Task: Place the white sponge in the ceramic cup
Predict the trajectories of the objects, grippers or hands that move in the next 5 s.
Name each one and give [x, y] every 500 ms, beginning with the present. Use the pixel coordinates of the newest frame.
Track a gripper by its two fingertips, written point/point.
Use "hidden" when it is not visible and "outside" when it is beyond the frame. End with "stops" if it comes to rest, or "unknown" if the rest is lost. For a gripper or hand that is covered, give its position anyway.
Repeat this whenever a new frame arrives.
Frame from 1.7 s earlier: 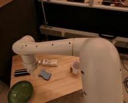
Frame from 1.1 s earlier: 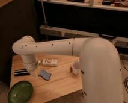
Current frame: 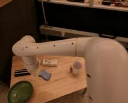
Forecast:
robot's right gripper: [36, 77]/[34, 76] [42, 75]/[40, 75] [44, 73]/[41, 74] [46, 65]/[45, 66] [48, 62]/[47, 63] [38, 67]/[37, 69] [38, 70]/[37, 72] [47, 66]/[46, 67] [48, 68]/[44, 73] [47, 67]/[40, 78] [47, 66]/[40, 77]

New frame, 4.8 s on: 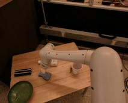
blue two-sided sponge: [45, 75] [45, 75] [45, 75] [45, 76] [45, 76] [45, 76] [45, 76] [44, 73] [43, 68] [46, 68] [51, 72]
robot's right gripper: [48, 66]/[41, 76] [44, 67]/[39, 78] [44, 69]/[39, 80] [44, 72]/[41, 77] [42, 74]/[42, 75] [42, 74]/[42, 75] [42, 74]/[42, 75] [43, 71]/[41, 75] [43, 61]/[36, 73] [45, 54]/[37, 64] [46, 57]/[43, 60]

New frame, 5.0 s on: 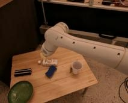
robot's right gripper: [46, 57]/[43, 60] [50, 62]/[43, 68] [56, 65]/[44, 71] [55, 66]/[42, 69] [57, 68]/[44, 68] [56, 69]/[44, 68] [57, 71]/[44, 69] [58, 72]/[45, 69] [54, 73]/[45, 71] [51, 72]/[49, 71] [50, 71]/[50, 71]

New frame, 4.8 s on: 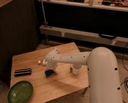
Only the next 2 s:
blue two-sided sponge: [51, 72] [52, 70] [55, 64] [65, 54] [76, 52]
robot's right gripper: [50, 71]/[49, 71] [51, 68]/[50, 68] [54, 61]/[53, 61] [66, 49]/[65, 49] [79, 49]/[78, 49]

